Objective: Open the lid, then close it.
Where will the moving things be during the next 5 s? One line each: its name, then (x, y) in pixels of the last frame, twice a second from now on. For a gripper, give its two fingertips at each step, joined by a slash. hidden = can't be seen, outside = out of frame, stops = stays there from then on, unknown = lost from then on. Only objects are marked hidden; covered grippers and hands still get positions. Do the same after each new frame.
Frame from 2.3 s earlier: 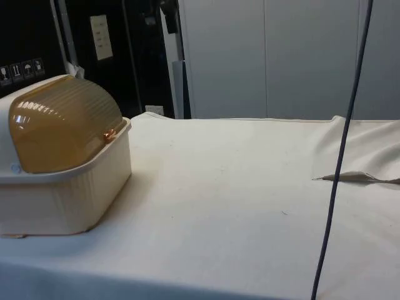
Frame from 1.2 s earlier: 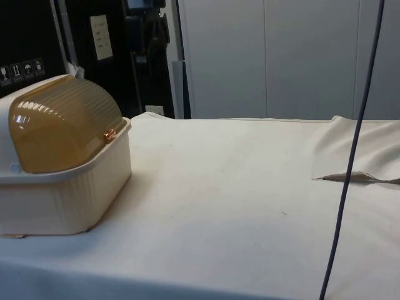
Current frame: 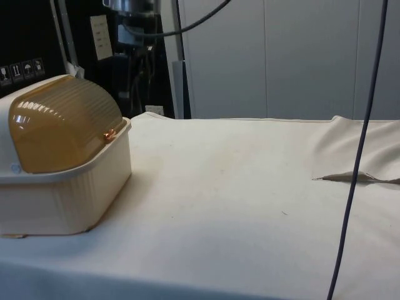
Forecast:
amber translucent lid: (64, 124) (64, 124) (64, 124) (64, 124) (64, 124) (64, 124) (64, 124) (63, 123) (61, 123) (56, 120) (49, 117)
black robot gripper: (125, 111)/(143, 96) (121, 125)/(138, 111) (122, 132)/(139, 118) (125, 136)/(137, 126) (128, 136)/(131, 134) (124, 137)/(126, 136) (122, 139)/(124, 137) (119, 138)/(121, 137) (116, 138)/(118, 137) (107, 128)/(109, 126) (96, 115)/(99, 113)

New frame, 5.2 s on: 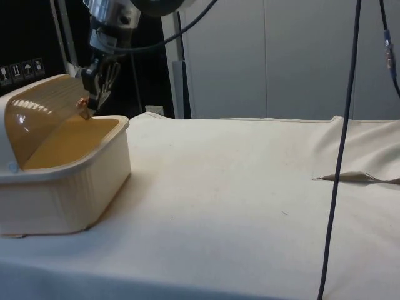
amber translucent lid: (46, 116) (41, 115) (35, 114) stops
black robot gripper: (92, 109)/(95, 108) (73, 99)/(77, 98) (55, 90)/(58, 89) (45, 74)/(48, 73) (40, 51)/(43, 51) (41, 38)/(44, 37) (43, 39)/(46, 39) (44, 41)/(47, 40) (41, 41)/(44, 40) (30, 46)/(41, 43) (19, 52)/(37, 46)

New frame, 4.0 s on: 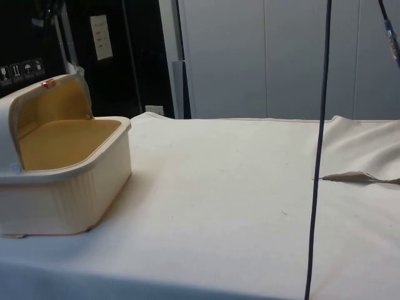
amber translucent lid: (33, 113) (33, 113) (33, 113) (33, 113) (33, 113) (33, 113) (33, 113) (33, 113) (34, 113) (37, 113) (42, 114)
black robot gripper: (41, 41)/(44, 40) (30, 46)/(41, 43) (19, 52)/(37, 46) (7, 58)/(34, 49) (13, 64)/(23, 61) (17, 71)/(21, 70) (20, 76)/(23, 75) (26, 80)/(30, 79) (35, 83)/(38, 82) (45, 86)/(48, 85) (56, 89)/(59, 88)

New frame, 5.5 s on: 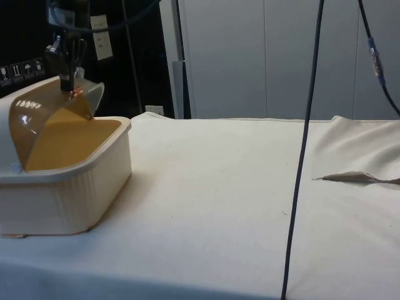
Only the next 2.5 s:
amber translucent lid: (47, 114) (53, 117) (59, 119) (62, 121) (63, 122) (64, 124)
black robot gripper: (66, 91)/(69, 90) (81, 101)/(84, 100) (95, 112)/(98, 110) (111, 116)/(114, 115) (128, 120)/(131, 119) (144, 123)/(148, 122)

